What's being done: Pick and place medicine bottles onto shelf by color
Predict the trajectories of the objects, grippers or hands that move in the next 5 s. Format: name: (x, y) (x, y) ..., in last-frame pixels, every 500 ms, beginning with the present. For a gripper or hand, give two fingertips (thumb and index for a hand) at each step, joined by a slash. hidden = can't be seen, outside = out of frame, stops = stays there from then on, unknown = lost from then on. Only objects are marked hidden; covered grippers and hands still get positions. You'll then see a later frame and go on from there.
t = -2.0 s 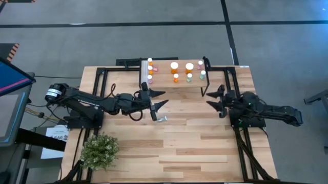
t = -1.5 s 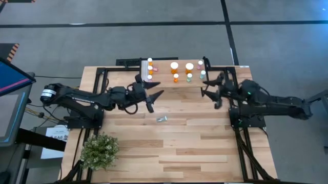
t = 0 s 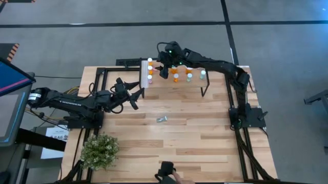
pink bottle with white cap: (154, 69) (154, 69) (154, 69) (154, 69) (154, 69) (154, 69) (154, 69) (154, 69) (154, 68) (155, 65) (155, 62)
human hand: (174, 181)/(173, 171) (174, 181)/(173, 171) (174, 181)/(173, 171) (174, 181)/(173, 171) (175, 182)/(173, 172) (171, 181)/(170, 170) (170, 180)/(169, 169) (171, 180)/(170, 171) (172, 181)/(171, 173) (173, 182)/(173, 175) (175, 183)/(175, 179)
robot's right gripper: (154, 69)/(156, 62) (156, 70)/(157, 64) (156, 72)/(157, 65) (156, 67)/(157, 59) (158, 70)/(159, 62) (156, 72)/(157, 65) (156, 73)/(157, 66) (156, 73)/(157, 68) (157, 71)/(157, 69) (157, 70)/(158, 67) (158, 67)/(159, 64)

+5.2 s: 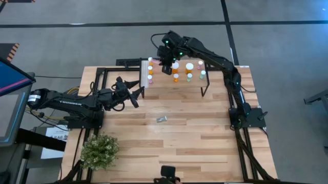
pink bottle with white cap: (155, 61) (161, 74) (166, 84) (172, 94) (174, 97) stops
robot's left gripper: (140, 81)/(144, 86) (143, 83)/(146, 90) (148, 87)/(151, 95) (166, 90)/(169, 99) (170, 91)/(172, 100) (170, 90)/(172, 98) (171, 92)/(172, 99) (172, 95)/(172, 99) stops
robot's right gripper: (159, 65)/(160, 63) (166, 82)/(166, 79) (176, 91)/(175, 88) (179, 99)/(178, 96) (179, 99)/(178, 96) (179, 101)/(178, 98) (179, 103)/(178, 99) (178, 102)/(178, 99) (178, 102)/(177, 98) (178, 101)/(177, 98) (180, 103)/(179, 96)

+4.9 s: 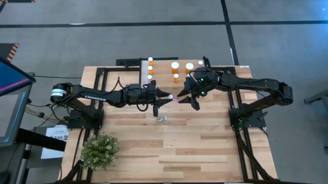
pink bottle with white cap: (174, 99) (172, 96) (162, 73) (161, 64) hidden hidden hidden hidden hidden (165, 68) (165, 68)
robot's left gripper: (172, 95)/(172, 99) (171, 92)/(172, 96) (161, 69)/(164, 72) (160, 60)/(163, 63) (162, 60)/(165, 63) (163, 65)/(166, 67) (162, 64)/(166, 68) (162, 61)/(167, 66) (164, 73)/(169, 80) (169, 111)/(171, 118) (166, 114)/(169, 121)
robot's right gripper: (178, 102)/(177, 96) (189, 97)/(188, 89) (196, 101)/(195, 93) (195, 102)/(194, 93) (195, 103)/(194, 94) (196, 103)/(194, 95) (196, 103)/(194, 95) (196, 103)/(195, 95) (199, 104)/(198, 96) (213, 105)/(210, 96) (216, 108)/(213, 99)

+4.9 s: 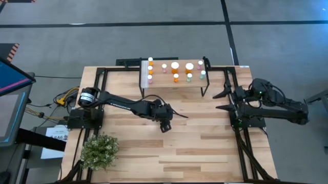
teal bottle with white cap: hidden hidden hidden hidden hidden hidden hidden hidden (172, 86) (169, 81) (166, 79)
robot's left gripper: (166, 113)/(169, 120) (165, 116)/(167, 122) (164, 116)/(166, 122) (163, 117)/(165, 122) (164, 117)/(165, 123) (164, 118)/(165, 122) (167, 117)/(168, 121) (177, 91)/(179, 94) (172, 81)/(175, 83) (168, 78)/(172, 80) (167, 74)/(170, 75)

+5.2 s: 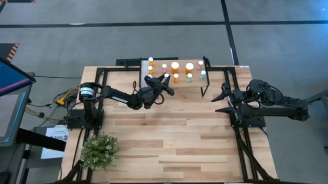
robot's left gripper: (166, 74)/(169, 75) (166, 74)/(169, 75) (165, 74)/(170, 76) (167, 74)/(172, 77) (168, 77)/(173, 80) (171, 80)/(176, 83) (172, 76)/(177, 79) (165, 76)/(170, 79) (165, 77)/(170, 80) (165, 70)/(169, 74) (165, 68)/(170, 71)

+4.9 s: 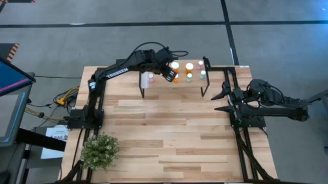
robot's left gripper: (164, 68)/(168, 72) (165, 74)/(169, 78) (166, 77)/(170, 81) (166, 77)/(170, 80) (167, 78)/(169, 79) (166, 80)/(168, 82) (164, 81)/(167, 83) (165, 79)/(167, 81) (164, 73)/(166, 75) (164, 77)/(166, 79) (165, 91)/(167, 94)
robot's right gripper: (214, 109)/(211, 100) (214, 110)/(211, 100) (214, 110)/(211, 101) (214, 110)/(211, 101) (214, 110)/(211, 101) (214, 110)/(211, 101) (214, 110)/(211, 101) (214, 110)/(211, 101) (214, 110)/(210, 101) (214, 111)/(210, 102) (215, 116)/(210, 107)

